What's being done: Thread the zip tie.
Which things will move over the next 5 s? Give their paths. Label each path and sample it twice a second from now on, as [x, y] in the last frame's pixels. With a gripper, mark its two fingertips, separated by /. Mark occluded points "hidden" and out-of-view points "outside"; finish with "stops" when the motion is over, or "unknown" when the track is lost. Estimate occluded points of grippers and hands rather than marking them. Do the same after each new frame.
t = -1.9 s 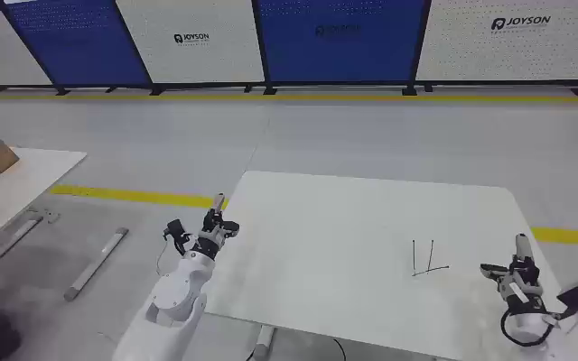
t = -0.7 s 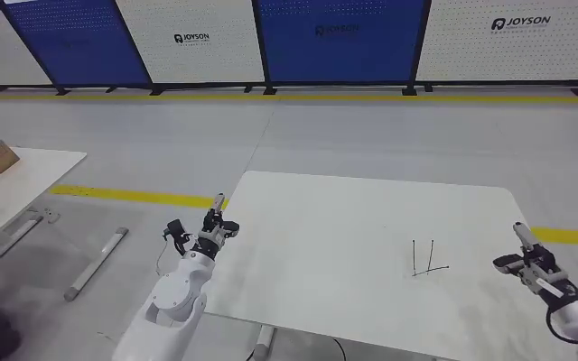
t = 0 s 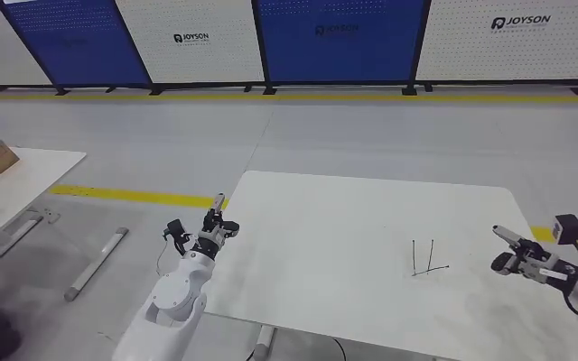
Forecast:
black zip tie: [431, 270] [431, 270] [431, 270] [431, 270] [431, 270] [431, 270] [431, 270] [431, 270] [431, 270] [433, 268] [438, 259]
robot's right gripper: [495, 227]/[493, 261] [482, 230]/[486, 261] [441, 249]/[461, 273] [440, 249]/[460, 273] [444, 253]/[451, 275] [440, 252]/[449, 276] [442, 251]/[450, 275] [441, 259]/[445, 272] [443, 262]/[445, 269] [444, 265]/[444, 265] [456, 254]/[456, 255]

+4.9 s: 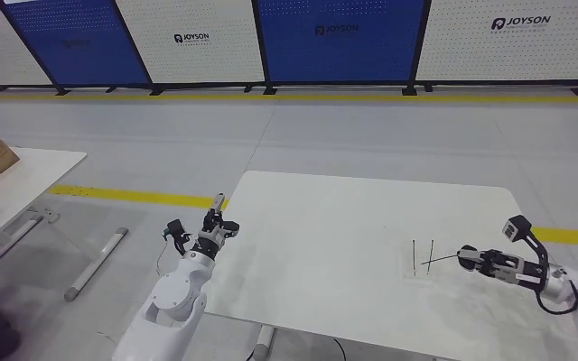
black zip tie: [441, 258] [426, 264] [393, 254] [391, 235] [383, 236] [370, 241] [363, 240] [359, 235] [349, 238] [345, 240] [343, 241]
robot's left gripper: [232, 223]/[221, 193] [232, 223]/[221, 193] [232, 223]/[221, 193] [241, 220]/[231, 190] [288, 242]/[294, 216] [301, 248]/[309, 224] [322, 257]/[333, 232] [334, 263]/[340, 236] [338, 262]/[343, 234] [351, 256]/[350, 225] [348, 247]/[344, 215]
robot's right gripper: [456, 253]/[456, 253] [451, 258]/[451, 258] [399, 246]/[399, 246] [408, 230]/[408, 231] [405, 230]/[405, 230] [390, 236]/[390, 237] [377, 240]/[377, 240] [370, 234]/[370, 235] [367, 236]/[366, 236] [359, 239]/[359, 239] [359, 239]/[359, 239]

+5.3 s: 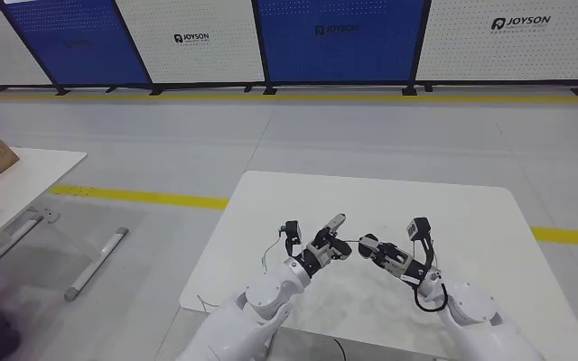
black zip tie: [343, 241] [343, 241] [343, 240] [343, 240] [343, 240] [343, 240] [343, 240] [333, 240] [320, 240] [309, 237] [303, 228]
robot's left gripper: [346, 245]/[342, 213] [345, 245]/[343, 220] [348, 232]/[348, 232] [347, 239]/[347, 227] [346, 234]/[346, 233] [347, 236]/[347, 235] [347, 240]/[347, 234] [347, 237]/[347, 237] [336, 232]/[336, 232] [316, 237]/[316, 237] [307, 225]/[307, 225]
robot's right gripper: [359, 239]/[359, 239] [359, 239]/[359, 239] [359, 239]/[359, 239] [359, 239]/[359, 239] [359, 239]/[359, 239] [359, 239]/[359, 239] [359, 239]/[359, 239] [358, 239]/[358, 239] [386, 229]/[373, 248] [398, 229]/[379, 251] [398, 229]/[379, 251]

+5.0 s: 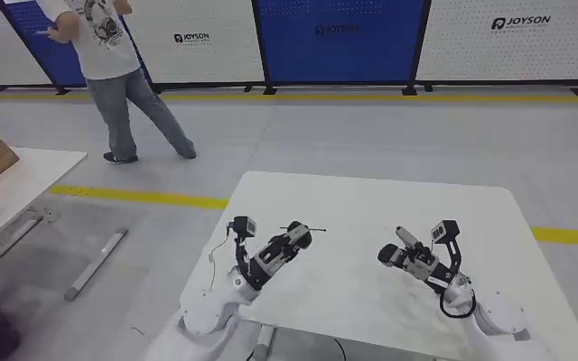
black zip tie: [303, 228] [309, 238] [315, 248] [318, 253] [307, 239] [314, 253] [326, 256] [326, 252] stops
robot's left gripper: [307, 225]/[307, 225] [301, 236]/[301, 236] [319, 248]/[319, 248] [325, 249]/[325, 249] [312, 235]/[312, 234] [324, 253]/[324, 253] [331, 253]/[331, 253] [331, 251]/[331, 250] stops
robot's right gripper: [398, 229]/[379, 251] [398, 229]/[379, 251] [398, 229]/[379, 251] [398, 229]/[379, 251] [398, 229]/[379, 251] [398, 229]/[379, 251] [398, 229]/[379, 251] [398, 229]/[379, 251] [398, 229]/[379, 251] [411, 226]/[398, 250] [413, 228]/[400, 254]

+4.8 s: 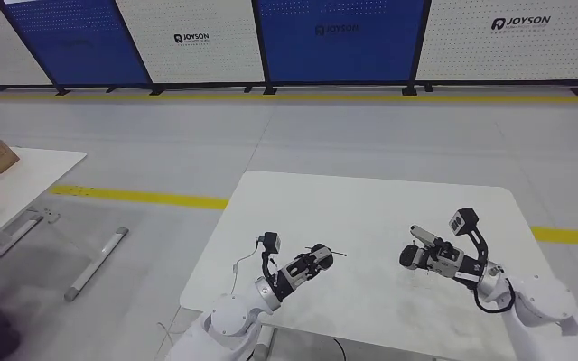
robot's right gripper: [413, 228]/[400, 254] [413, 228]/[400, 254] [414, 227]/[402, 253] [400, 237]/[422, 265] [401, 237]/[422, 264] [403, 247]/[448, 259] [401, 244]/[446, 256] [398, 248]/[445, 256] [395, 248]/[442, 255] [402, 250]/[435, 256] [409, 256]/[427, 259]

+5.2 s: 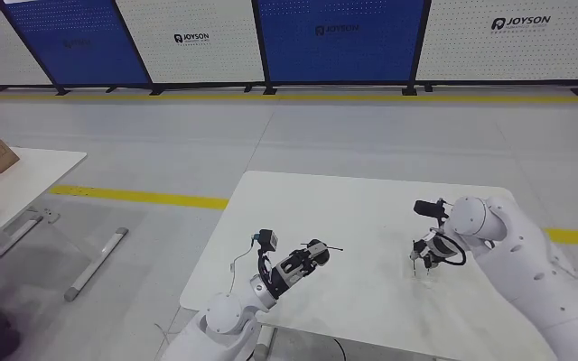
black zip tie: [414, 257] [414, 257] [414, 257] [414, 257] [415, 258] [416, 256] [417, 253] [420, 250] [416, 234] [412, 236] [411, 228]
robot's right gripper: [407, 257]/[424, 261] [408, 258]/[419, 261] [406, 260]/[418, 262] [406, 259]/[418, 262] [410, 259]/[414, 260] [411, 258]/[411, 258] [413, 251]/[413, 251] [416, 247]/[416, 247] [412, 233]/[412, 233] [407, 235]/[407, 235] [406, 219]/[407, 220]

